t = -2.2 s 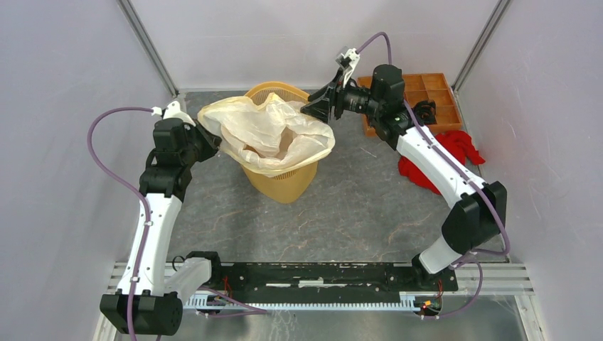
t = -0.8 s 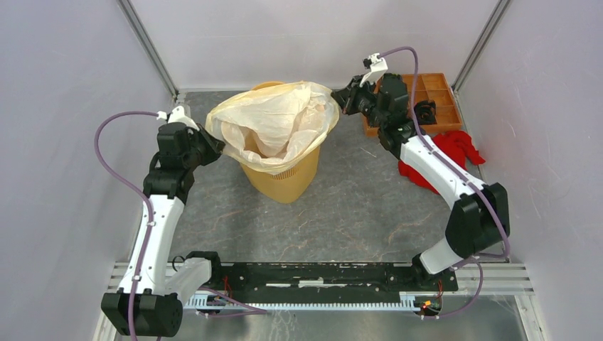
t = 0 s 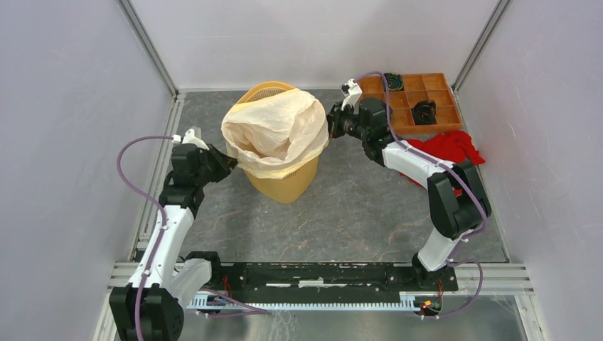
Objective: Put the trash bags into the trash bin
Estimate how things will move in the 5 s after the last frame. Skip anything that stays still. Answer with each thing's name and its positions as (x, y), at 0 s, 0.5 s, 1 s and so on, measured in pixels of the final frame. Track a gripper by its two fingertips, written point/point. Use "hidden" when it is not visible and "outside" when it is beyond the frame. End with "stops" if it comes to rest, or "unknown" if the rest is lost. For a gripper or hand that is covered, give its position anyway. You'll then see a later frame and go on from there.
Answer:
cream plastic trash bag: (275, 132) (275, 133) (280, 131) (285, 131) (289, 132) (286, 132) (288, 129) (299, 138) (315, 154) stops
yellow trash bin: (278, 142) (278, 142) (279, 142) (281, 141) (282, 141) (282, 141) (285, 141) (295, 150) (309, 165) stops
robot's left gripper: (236, 162)/(237, 161) (238, 168)/(240, 166) (228, 172)/(243, 161) (205, 158)/(225, 146) (217, 129)/(238, 119) (235, 136)/(250, 129) (271, 169)/(282, 167) (247, 156)/(266, 158) (258, 137)/(273, 135) (260, 146)/(274, 145) (266, 148)/(268, 148)
robot's right gripper: (315, 124)/(315, 124) (312, 115)/(313, 115) (322, 123)/(338, 119) (358, 123)/(386, 117) (353, 131)/(380, 123) (326, 141)/(343, 136) (310, 125)/(329, 120) (332, 116)/(334, 114) (334, 116)/(334, 116) stops

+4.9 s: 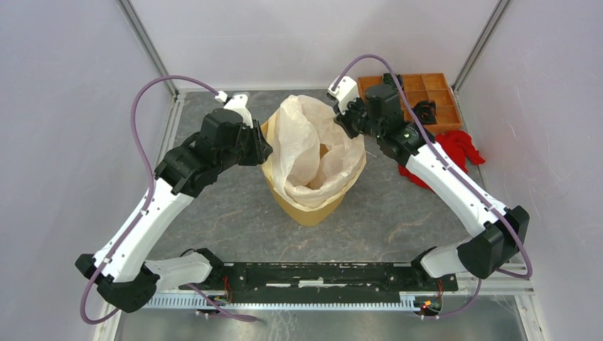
robot's left gripper: (265, 149)/(271, 148) (238, 141)/(238, 141) (234, 163)/(234, 163) (259, 182)/(259, 182) (223, 168)/(241, 161) (237, 165)/(253, 157) (258, 172)/(259, 170) (269, 181)/(269, 181) (275, 187)/(275, 187) stops
robot's right gripper: (337, 117)/(337, 117) (337, 117)/(337, 117) (337, 117)/(337, 117) (335, 117)/(335, 117) (336, 118)/(336, 118) (337, 119)/(337, 119) (336, 119)/(336, 119) (336, 118)/(336, 118) (334, 121)/(344, 114) (346, 122)/(370, 111) (308, 135)/(318, 123)

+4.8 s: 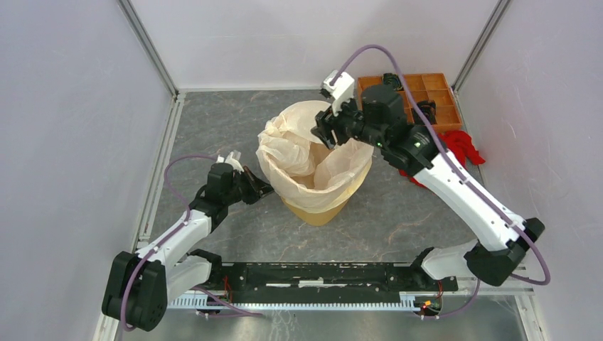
robot's left gripper: (275, 188)/(275, 188) (274, 194)/(274, 194) (269, 193)/(270, 191) (254, 191)/(263, 182) (259, 183)/(265, 171) (263, 183)/(269, 172) (263, 183)/(270, 173) (267, 184)/(274, 174) (258, 173)/(267, 162) (259, 174)/(267, 163) (272, 188)/(280, 179)
robot's right gripper: (313, 128)/(327, 113) (293, 152)/(304, 143) (298, 153)/(315, 140) (382, 119)/(408, 114) (384, 150)/(390, 151) (362, 160)/(364, 156) (361, 164)/(361, 164) (356, 177)/(357, 177) (381, 139)/(401, 137) (329, 130)/(345, 116) (305, 121)/(313, 115)

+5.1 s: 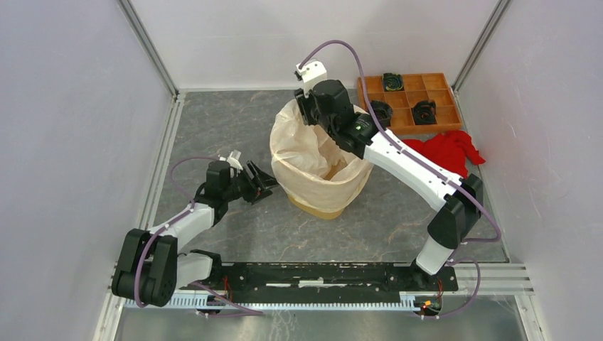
cream plastic trash bag: (321, 154) (322, 154) (322, 154) (320, 151) (317, 149) (316, 148) (316, 147) (316, 147) (290, 143) (227, 135) (197, 132)
yellow trash bin: (322, 160) (322, 160) (322, 160) (320, 158) (318, 155) (317, 155) (317, 154) (317, 154) (292, 151) (230, 143) (202, 140)
robot's left gripper: (272, 191)/(281, 182) (271, 192)/(280, 183) (272, 195)/(281, 186) (272, 195)/(281, 186) (266, 194)/(275, 185) (258, 199)/(269, 190) (248, 198)/(263, 186) (217, 162)/(237, 151) (199, 144)/(222, 135) (155, 145)/(180, 136) (168, 147)/(193, 138)
robot's right gripper: (302, 105)/(312, 100) (306, 115)/(328, 101) (309, 126)/(314, 121) (304, 165)/(314, 156) (292, 166)/(305, 155) (296, 149)/(313, 134) (324, 124)/(352, 106) (391, 157)/(419, 156) (339, 180)/(361, 174) (252, 171)/(274, 162) (270, 184)/(291, 170)

